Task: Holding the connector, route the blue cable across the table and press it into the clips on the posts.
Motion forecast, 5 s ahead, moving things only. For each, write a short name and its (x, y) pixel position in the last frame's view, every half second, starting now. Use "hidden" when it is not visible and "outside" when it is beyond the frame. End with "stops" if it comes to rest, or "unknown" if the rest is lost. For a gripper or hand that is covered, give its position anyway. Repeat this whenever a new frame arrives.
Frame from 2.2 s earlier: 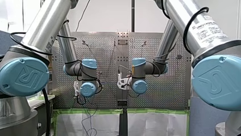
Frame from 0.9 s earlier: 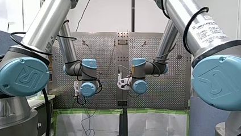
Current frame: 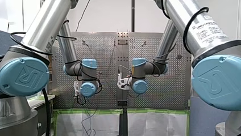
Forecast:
thin blue cable with connector: (94, 102) (94, 102) (94, 102) (94, 102) (94, 102) (94, 102) (94, 102) (94, 101) (93, 97) (90, 93) (88, 89)
robot's left gripper: (98, 82) (98, 82) (98, 82) (98, 82) (98, 82) (98, 82) (96, 81) (95, 79) (92, 76) (88, 67) (83, 58)
robot's right gripper: (129, 81) (129, 81) (129, 81) (129, 81) (129, 81) (129, 81) (129, 86) (131, 90) (128, 83) (121, 65) (115, 60)

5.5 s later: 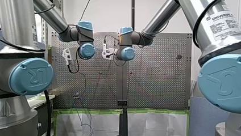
thin blue cable with connector: (85, 85) (85, 83) (84, 82) (84, 81) (83, 80) (82, 79) stops
robot's left gripper: (83, 52) (82, 50) (80, 46) (80, 43) (79, 42) (76, 41) (76, 42) (77, 40) (78, 44) (76, 43) (78, 44)
robot's right gripper: (110, 56) (107, 49) (108, 46) (109, 45) (109, 46) (108, 44) stops

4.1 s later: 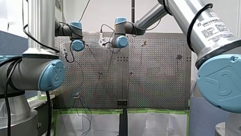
robot's left gripper: (78, 44) (75, 42) (78, 44) (77, 48) (76, 46) (75, 45) (72, 50) (71, 50) (71, 47) (76, 46) (77, 46)

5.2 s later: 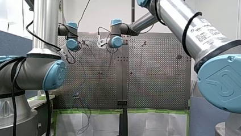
robot's left gripper: (78, 46) (78, 46) (75, 45) (78, 45) (79, 47) (78, 48) (76, 48) (78, 50) (80, 48) (84, 36) (88, 38)

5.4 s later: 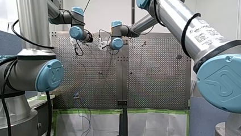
thin blue cable with connector: (86, 79) (87, 81) (86, 80) (85, 80) (85, 80) (85, 81) (85, 81) (85, 82) (84, 84) (83, 86) (83, 88)
robot's left gripper: (92, 38) (95, 45) (90, 42) (91, 41) (93, 42) (93, 44) (91, 47) (89, 53) (90, 58) (90, 71) (92, 72)
robot's right gripper: (107, 48) (108, 48) (109, 48) (109, 49) (109, 49) (109, 49) (109, 49) (109, 53) (111, 59) (112, 67) (114, 70)

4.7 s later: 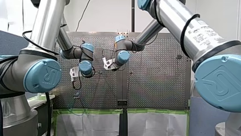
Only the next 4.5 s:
robot's left gripper: (90, 73) (92, 72) (92, 74) (93, 74) (93, 75) (92, 76) (90, 79) (90, 76) (92, 74) (100, 67)
robot's right gripper: (113, 69) (114, 70) (116, 73) (119, 73) (120, 72) (121, 72) (121, 72) (121, 72) (122, 72) (124, 72)

